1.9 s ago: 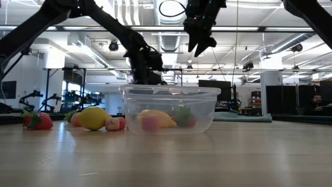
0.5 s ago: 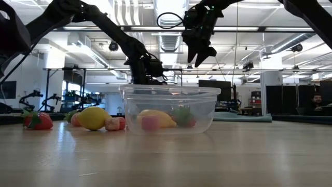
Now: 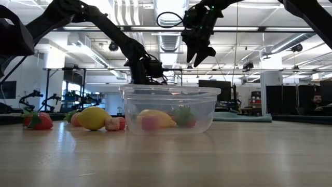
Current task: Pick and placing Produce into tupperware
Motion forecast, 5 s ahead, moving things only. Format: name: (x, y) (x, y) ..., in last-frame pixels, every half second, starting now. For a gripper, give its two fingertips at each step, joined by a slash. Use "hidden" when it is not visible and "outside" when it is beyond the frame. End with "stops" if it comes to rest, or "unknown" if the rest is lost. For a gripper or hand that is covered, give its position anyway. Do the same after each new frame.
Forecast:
robot's left gripper: (146, 109)/(148, 109) (144, 112)/(146, 112) (149, 104)/(152, 104) (151, 105)/(155, 104) (152, 105)/(157, 104) (151, 106)/(156, 105) (150, 108)/(155, 107) (147, 109)/(152, 109) (146, 113)/(150, 112) (147, 112)/(150, 112) (147, 103)/(149, 102)

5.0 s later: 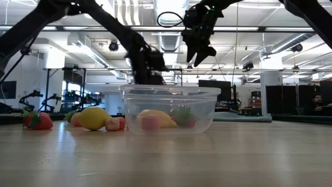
small red berry: hidden (150, 84) (149, 75) (145, 79) (134, 115) stops
robot's left gripper: (147, 103)/(149, 102) (151, 78)/(154, 76) (151, 63)/(154, 60) (147, 65)/(150, 62) (144, 76)/(151, 71) (134, 72)/(144, 68) (130, 90)/(140, 88) (133, 97)/(142, 97) (133, 101)/(142, 101) (132, 107)/(141, 107) (132, 108)/(141, 107)
robot's right gripper: (188, 62)/(194, 66) (193, 60)/(198, 65) (200, 39)/(205, 45) (211, 37)/(219, 44) (215, 37)/(222, 44) (215, 38)/(222, 45) (217, 44)/(224, 49) (212, 43)/(220, 48) (211, 46)/(219, 51) (209, 48)/(217, 54) (209, 48)/(217, 54)

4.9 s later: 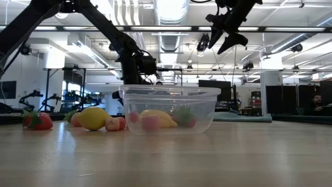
small pink peach: hidden hidden hidden hidden hidden hidden hidden (151, 72) (155, 67) (151, 99) (148, 124)
pink fruit chunk: (150, 123) (150, 123) (150, 123) (150, 123) (150, 123) (150, 123) (150, 123) (150, 123) (150, 123) (144, 122) (140, 121)
robot's left gripper: (132, 108)/(141, 107) (135, 108)/(141, 107) (136, 108)/(141, 107) (134, 111)/(140, 111) (138, 110)/(143, 109) (138, 111)/(142, 110) (138, 102)/(142, 101) (150, 63)/(153, 60) (154, 51)/(160, 45) (146, 59)/(160, 45) (111, 65)/(111, 61)
robot's right gripper: (209, 48)/(217, 54) (209, 48)/(217, 53) (209, 48)/(217, 53) (209, 48)/(217, 53) (209, 48)/(217, 53) (209, 48)/(217, 53) (209, 48)/(217, 53) (212, 50)/(220, 55) (219, 53)/(227, 58) stops

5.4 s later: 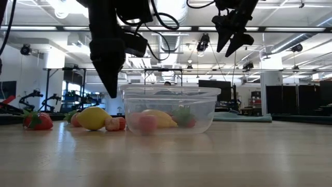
clear plastic container: (170, 110) (182, 110) stops
small red berry: (134, 117) (146, 118) (148, 118) stops
small pink peach: (148, 124) (158, 123) stops
pale yellow oblong fruit: (158, 119) (172, 119) (173, 119) stops
leafy strawberry: (184, 117) (197, 118) (199, 118) (201, 118) stops
pink fruit chunk: (140, 121) (151, 121) (153, 121) stops
robot's left gripper: (114, 82)/(114, 81) (134, 85)/(135, 83) (124, 84)/(125, 84) (126, 64)/(127, 61) (127, 65)/(126, 62) (130, 68)/(129, 64) (126, 82)/(121, 80) (132, 89)/(126, 88) (136, 101)/(128, 101) (138, 110)/(131, 111) (139, 112)/(135, 112)
robot's right gripper: (218, 52)/(225, 57) (218, 52)/(225, 57) (218, 52)/(225, 57) (222, 53)/(229, 57) (227, 29)/(232, 36) outside outside outside outside/(260, 9) outside/(259, 13) outside/(259, 13)

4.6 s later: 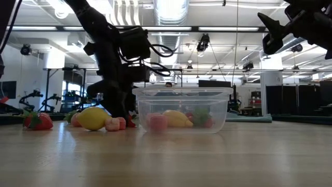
red strawberry: (133, 121) (133, 120) (136, 90) (153, 63) (183, 113) stops
robot's left gripper: (138, 112)/(131, 113) (139, 112)/(135, 112) (129, 92)/(125, 93) (155, 50)/(153, 45) (178, 59)/(180, 49) (145, 53)/(144, 44) (110, 60)/(107, 53) (89, 79)/(90, 73) (86, 103)/(94, 101) (92, 114)/(99, 114) (97, 115)/(101, 115)

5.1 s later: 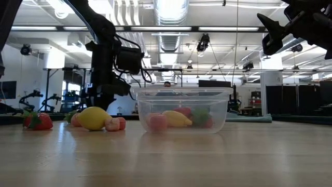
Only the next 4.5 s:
dark blackberry: hidden hidden (147, 63) (168, 122) (193, 122) (198, 123) stops
small coral pink fruit: (119, 124) (119, 124) (119, 124) (119, 124) (119, 124) (119, 124) (119, 124) (120, 124) (125, 124) (131, 125)
robot's left gripper: (98, 115)/(101, 115) (95, 114)/(97, 114) (146, 55)/(148, 51) (167, 59)/(172, 45) (130, 58)/(125, 49) (125, 90)/(117, 90) (125, 95)/(116, 94) (129, 104)/(121, 103) (127, 104)/(118, 104) (126, 106)/(116, 104)

